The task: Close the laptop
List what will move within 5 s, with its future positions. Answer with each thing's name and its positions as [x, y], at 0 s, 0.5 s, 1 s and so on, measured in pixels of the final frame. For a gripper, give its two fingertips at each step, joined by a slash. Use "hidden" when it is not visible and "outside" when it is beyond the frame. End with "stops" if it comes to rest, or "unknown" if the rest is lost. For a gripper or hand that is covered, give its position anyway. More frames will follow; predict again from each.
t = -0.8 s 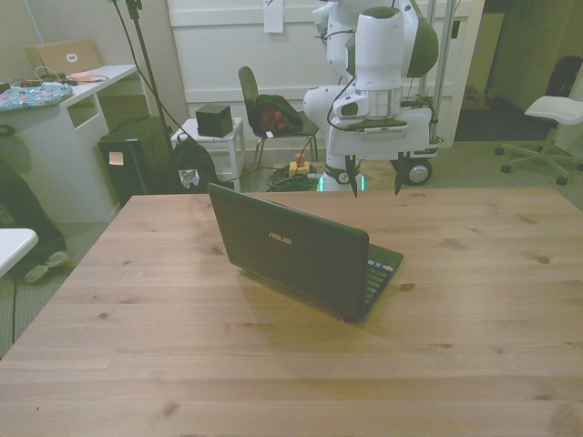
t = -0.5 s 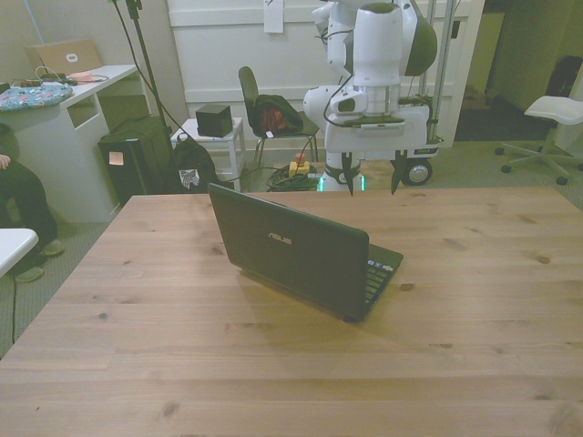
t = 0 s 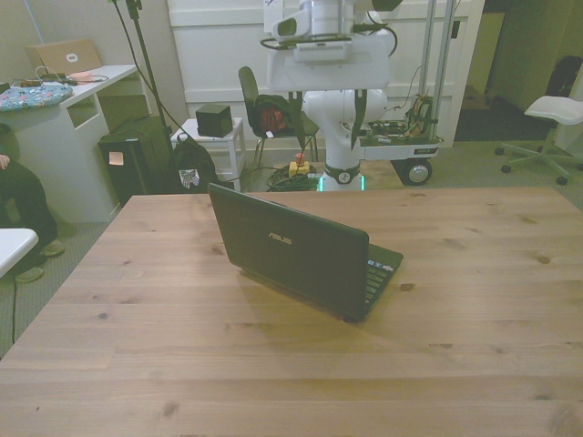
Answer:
black ASUS laptop: [303, 255] [303, 255] [303, 255] [303, 255] [303, 255] [304, 255] [304, 254] [304, 254] [310, 249] [316, 245] [320, 257]
robot gripper: [303, 150]/[352, 150] [216, 158]/[262, 159] [182, 191]/[228, 196] [209, 227]/[255, 237] [233, 239]/[275, 252] [244, 238]/[276, 249] [255, 235]/[274, 242] [266, 232]/[273, 234] [302, 227]/[306, 228] [336, 223]/[340, 224] [342, 221]/[345, 222]

